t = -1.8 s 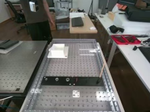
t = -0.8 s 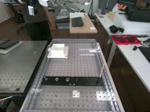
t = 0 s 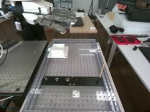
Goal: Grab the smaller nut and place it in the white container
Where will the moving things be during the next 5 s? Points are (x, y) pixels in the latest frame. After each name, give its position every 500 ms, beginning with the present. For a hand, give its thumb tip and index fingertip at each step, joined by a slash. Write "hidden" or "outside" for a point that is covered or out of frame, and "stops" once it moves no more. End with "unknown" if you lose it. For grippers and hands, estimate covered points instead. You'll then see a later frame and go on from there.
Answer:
white and grey robot hand: (65, 32)/(75, 23) (55, 48)/(65, 38) (46, 63)/(56, 53) (47, 76)/(56, 67) (48, 84)/(57, 75) (50, 86)/(58, 79) (50, 90)/(58, 83) (51, 91)/(58, 84) (51, 91)/(58, 84) (51, 92)/(59, 84) (52, 92)/(59, 85)
human hand in black glove on the left: outside outside outside (22, 14)/(25, 12) (23, 19)/(26, 16) (24, 21)/(27, 19) (25, 23)/(27, 20) (24, 24)/(27, 22) stops

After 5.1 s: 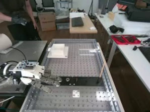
white and grey robot hand: (52, 92)/(59, 85) (52, 92)/(59, 85) (52, 92)/(60, 85) (52, 92)/(60, 85) (53, 92)/(60, 85) (53, 92)/(61, 85) (54, 91)/(61, 83) (55, 88)/(62, 81) (59, 73)/(66, 66) (66, 60)/(71, 53) (71, 49)/(74, 44)
human hand in black glove on the left: (25, 25)/(27, 22) (25, 25)/(27, 22) (25, 25)/(28, 22) (25, 25)/(28, 22) (25, 25)/(28, 22) (26, 25)/(28, 22) (26, 24)/(29, 21) (26, 22)/(29, 19) (28, 16)/(33, 13) (32, 14)/(37, 11) (36, 13)/(42, 10)

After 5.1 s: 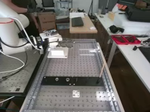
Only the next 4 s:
white and grey robot hand: (72, 47)/(75, 42) (72, 44)/(74, 40) (75, 44)/(77, 40) (83, 41)/(88, 35) (86, 42)/(96, 34) (83, 41)/(93, 32) (81, 41)/(91, 32) (78, 41)/(88, 33) (77, 41)/(86, 33)
human hand in black glove on the left: (38, 13)/(43, 10) (39, 12)/(44, 10) (38, 7)/(43, 4) outside outside outside outside outside outside
bare human hand on the right: (39, 26)/(38, 29) outside (56, 24)/(54, 26) (69, 20)/(68, 23) outside outside outside outside outside

